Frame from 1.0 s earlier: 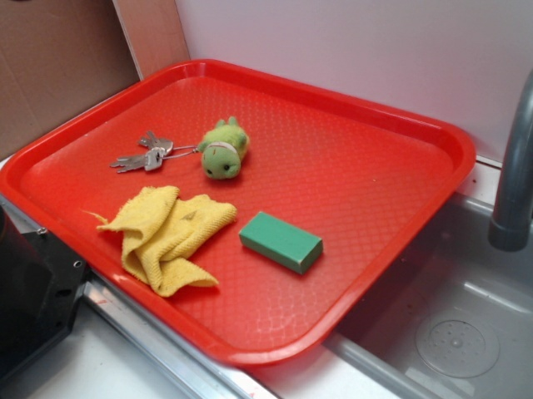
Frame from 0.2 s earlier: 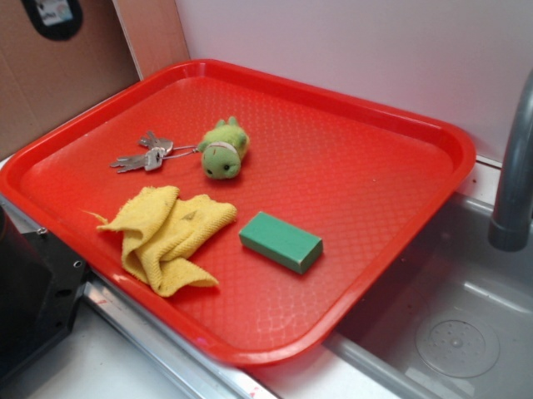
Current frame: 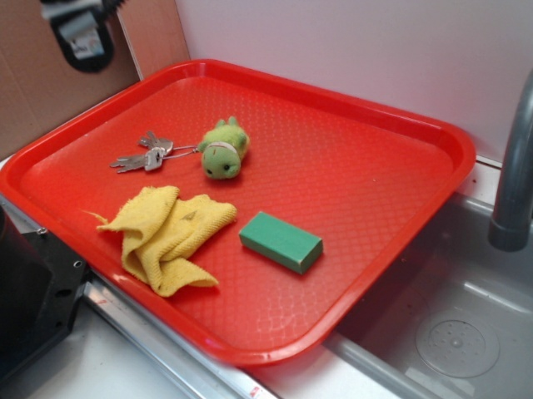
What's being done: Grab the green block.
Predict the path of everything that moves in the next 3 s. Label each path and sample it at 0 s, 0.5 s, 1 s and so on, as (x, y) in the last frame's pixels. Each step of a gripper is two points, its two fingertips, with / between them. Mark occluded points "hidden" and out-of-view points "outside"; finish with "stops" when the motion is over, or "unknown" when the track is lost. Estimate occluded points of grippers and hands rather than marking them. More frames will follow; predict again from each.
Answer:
green block: (281, 242) (281, 242) (281, 242) (281, 242) (283, 242) (271, 238) (236, 160)
robot's right gripper: (88, 13)/(98, 41) (197, 79)/(172, 128) (254, 141)/(221, 191) (283, 188)/(247, 237) (290, 213)/(256, 254) (286, 215)/(262, 250) (225, 144)/(220, 172)

